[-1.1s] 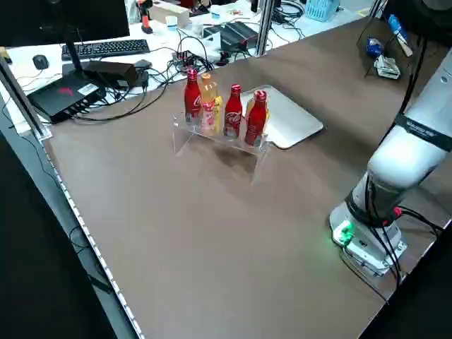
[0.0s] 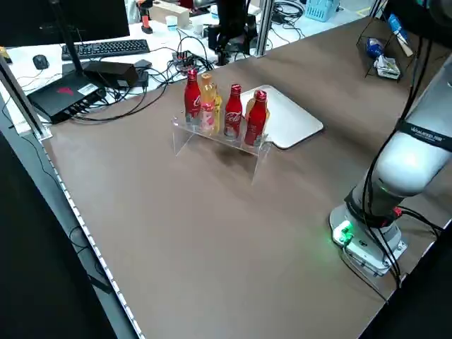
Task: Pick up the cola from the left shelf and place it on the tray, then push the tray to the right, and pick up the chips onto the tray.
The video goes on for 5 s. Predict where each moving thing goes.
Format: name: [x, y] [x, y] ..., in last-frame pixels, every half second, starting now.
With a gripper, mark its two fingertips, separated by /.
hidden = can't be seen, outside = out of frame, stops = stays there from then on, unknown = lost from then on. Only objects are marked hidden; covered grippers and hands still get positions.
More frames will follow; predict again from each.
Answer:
red cola bottle: [233, 113] [233, 113] [233, 113] [232, 102] [231, 90] [230, 79] [243, 83] [255, 86] [263, 89] [265, 91] [267, 93]
left gripper: [221, 59]/[245, 54] [225, 75]/[245, 70] [228, 90]/[246, 85] [229, 80]/[244, 75] [228, 66]/[242, 62] [229, 53]/[240, 50] [241, 60]/[250, 56] [253, 67]/[261, 63] [257, 75]/[265, 70] [250, 83]/[260, 77] [242, 92]/[255, 85]

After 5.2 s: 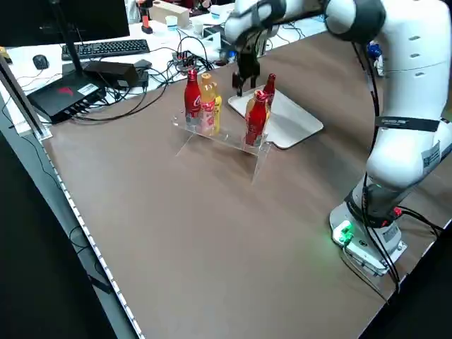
red cola bottle: [268, 94] [268, 94] [268, 94] [268, 92] [278, 89] [313, 83] [335, 79] stops
white rectangular tray: [276, 116] [276, 116] [276, 116] [277, 114] [286, 110] [318, 103] [339, 98] [342, 97] stops
teal chips bag: hidden hidden hidden hidden hidden hidden [365, 52] [359, 65] [353, 76] [351, 81] [351, 82]
left gripper: [239, 95]/[253, 88] [241, 104]/[251, 98] [243, 112]/[250, 107] [246, 111]/[251, 108] [259, 109]/[263, 105] [296, 104]/[299, 101] [315, 98]/[319, 94] [306, 90]/[315, 83] [290, 71]/[302, 64] [262, 40]/[278, 37] outside
right gripper: outside outside outside outside outside outside [362, 49]/[366, 47] [355, 64]/[359, 61] [350, 74]/[354, 71] [348, 76]/[352, 73] [358, 53]/[363, 50]

